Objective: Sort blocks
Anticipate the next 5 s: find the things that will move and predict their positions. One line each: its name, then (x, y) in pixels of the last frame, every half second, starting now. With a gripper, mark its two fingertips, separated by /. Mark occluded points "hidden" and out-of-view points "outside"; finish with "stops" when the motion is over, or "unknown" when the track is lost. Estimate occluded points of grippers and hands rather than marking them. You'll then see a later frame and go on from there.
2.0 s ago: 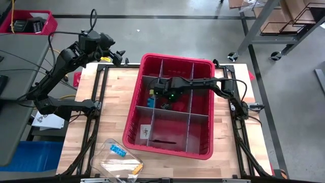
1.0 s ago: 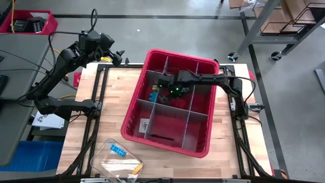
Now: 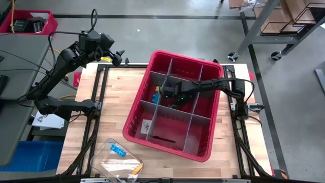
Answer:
red divided bin: (174, 105) (174, 105) (173, 103) (171, 101) (171, 101) (171, 101) (171, 101) (171, 101) (172, 99) (172, 98) (173, 96)
red block: (183, 108) (185, 108) (182, 102) (179, 93) (179, 81) (168, 85) (157, 89) (148, 93) stops
robot's left gripper: (114, 41)/(124, 51) (113, 40)/(123, 50) (111, 39)/(121, 48) (110, 39)/(121, 48) (108, 31)/(119, 41) (105, 25)/(116, 34) (103, 25)/(114, 35) (117, 61)/(116, 73) (115, 83)/(113, 90) (117, 87)/(114, 93) (113, 96)/(109, 103)
robot's right gripper: (176, 107)/(184, 102) (177, 110)/(184, 103) (177, 105)/(180, 103) (170, 91)/(173, 88) (163, 74)/(166, 72) (145, 80)/(147, 79) (144, 84)/(152, 78) (153, 89)/(159, 81) (182, 132)/(182, 130) (190, 163)/(190, 163) (181, 147)/(181, 147)

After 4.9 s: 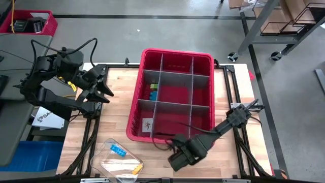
red divided bin: (172, 97) (176, 95) (176, 95) (176, 95) (176, 95) (177, 94) (179, 93) (176, 96) stops
clear plastic container: (117, 162) (117, 162) (117, 162) (117, 162) (117, 162) (117, 162) (117, 162) (117, 162) (117, 162) (122, 160) (127, 158)
long blue block: (118, 150) (118, 150) (118, 150) (118, 150) (118, 150) (118, 150) (118, 150) (118, 150) (118, 150) (124, 148) (129, 145)
yellow-orange block: (137, 169) (137, 169) (137, 169) (137, 169) (137, 169) (137, 169) (137, 169) (137, 169) (137, 169) (141, 168) (146, 167)
robot's left gripper: (114, 96)/(110, 102) (108, 104)/(104, 110) (107, 108)/(103, 115) (109, 107)/(104, 114) (110, 106)/(105, 113) (99, 122)/(91, 125) (98, 159)/(98, 159) (98, 179)/(98, 179) (97, 176)/(97, 176) (101, 182)/(101, 182) (118, 173)/(118, 173)
robot's right gripper: (182, 151)/(182, 151) (162, 159)/(162, 159) (141, 167)/(141, 167) (140, 166)/(140, 166) (143, 163)/(143, 163) (142, 158)/(142, 158) (157, 148)/(157, 148) (156, 154)/(156, 154) (156, 164)/(156, 164) (162, 161)/(162, 161) (162, 159)/(162, 159)

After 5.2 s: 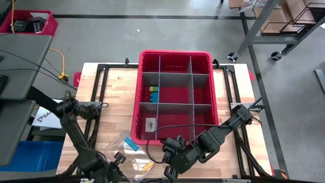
clear plastic container: (129, 157) (130, 157) (131, 157) (129, 155) (120, 150) (114, 146) stops
long blue block: (132, 144) (132, 144) (132, 144) hidden hidden hidden hidden hidden (144, 95) (150, 94) (155, 96)
yellow-orange block: (147, 166) (147, 166) (148, 166) (139, 167) (127, 166) (116, 164) stops
robot's left gripper: (116, 174)/(116, 174) (115, 151)/(115, 152) (126, 141)/(121, 149) (132, 140)/(126, 147) (132, 137)/(127, 144) (124, 139)/(119, 146) (123, 141)/(120, 143) (119, 139)/(115, 142) (142, 101)/(141, 106) (160, 82)/(160, 86) (149, 85)/(151, 95)
robot's right gripper: (163, 161)/(163, 161) (163, 162)/(163, 161) (157, 168)/(159, 159) (155, 164)/(158, 156) (154, 165)/(156, 158) (153, 165)/(155, 157) (152, 168)/(155, 160) (152, 172)/(154, 164) (151, 161)/(153, 152) (151, 161)/(152, 152) (152, 164)/(153, 154)

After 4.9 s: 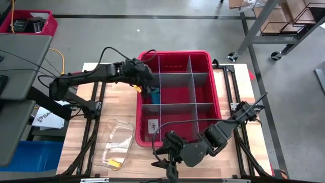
clear plastic container: (114, 144) (114, 144) (114, 144) (114, 144) (116, 142) (118, 139) (121, 136) (120, 135) (119, 133) (117, 131) (116, 131)
yellow-orange block: (114, 163) (114, 163) (114, 163) (115, 164) (117, 159) (119, 153) (122, 146) hidden hidden hidden (132, 111)
robot's left gripper: (153, 79)/(156, 89) (113, 118)/(109, 130) (114, 149)/(106, 160) (114, 154)/(107, 164) (117, 156)/(109, 166) (119, 144)/(114, 154) (121, 141)/(115, 152) (124, 140)/(120, 150) (122, 143)/(121, 146) (115, 141)/(114, 143) (130, 111)/(130, 114)
robot's right gripper: (152, 164)/(153, 154) (155, 163)/(156, 154) (155, 161)/(156, 152) (155, 163)/(156, 153) (154, 161)/(156, 152) (154, 159)/(155, 150) (153, 159)/(155, 150) (153, 158)/(154, 149) (153, 158)/(154, 149) (152, 161)/(153, 152) (154, 146)/(155, 137)

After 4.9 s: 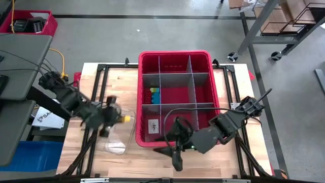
yellow-orange block: (125, 119) (151, 95) (154, 100) stops
robot's left gripper: (124, 119)/(123, 122) (152, 84)/(153, 87) (150, 83)/(154, 93) (123, 93)/(120, 106) (134, 76)/(135, 88) (147, 57)/(151, 65) (138, 40)/(143, 47) (127, 28)/(133, 29) (122, 26)/(128, 24) (123, 26)/(128, 25) (124, 71)/(132, 74)
robot's right gripper: (154, 151)/(154, 142) (152, 140)/(153, 131) (152, 142)/(154, 132) (149, 121)/(152, 112) (155, 72)/(160, 66) (164, 49)/(166, 43) (167, 44)/(169, 38) (178, 30)/(181, 25) (186, 25)/(190, 21) (186, 24)/(190, 19) (179, 29)/(181, 25)

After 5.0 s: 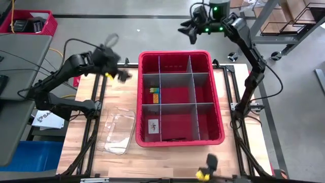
clear plastic container: (116, 131) (116, 131) (116, 131) (115, 130) (113, 129) (115, 129) (116, 130) (114, 128) (114, 126) (116, 124) (117, 123)
robot's left gripper: (124, 71)/(132, 74) (113, 111)/(118, 115) (123, 125)/(128, 127) (116, 119)/(118, 120) (125, 118)/(126, 118) (127, 122)/(132, 124) (120, 121)/(127, 124) (116, 114)/(123, 116) (112, 118)/(119, 120) (115, 119)/(118, 120) (116, 116)/(116, 116)
robot's right gripper: (179, 29)/(181, 25) (164, 50)/(166, 45) (160, 66)/(161, 60) (160, 61)/(161, 54) (160, 60)/(161, 54) (159, 57)/(160, 51) (158, 52)/(159, 46) stops

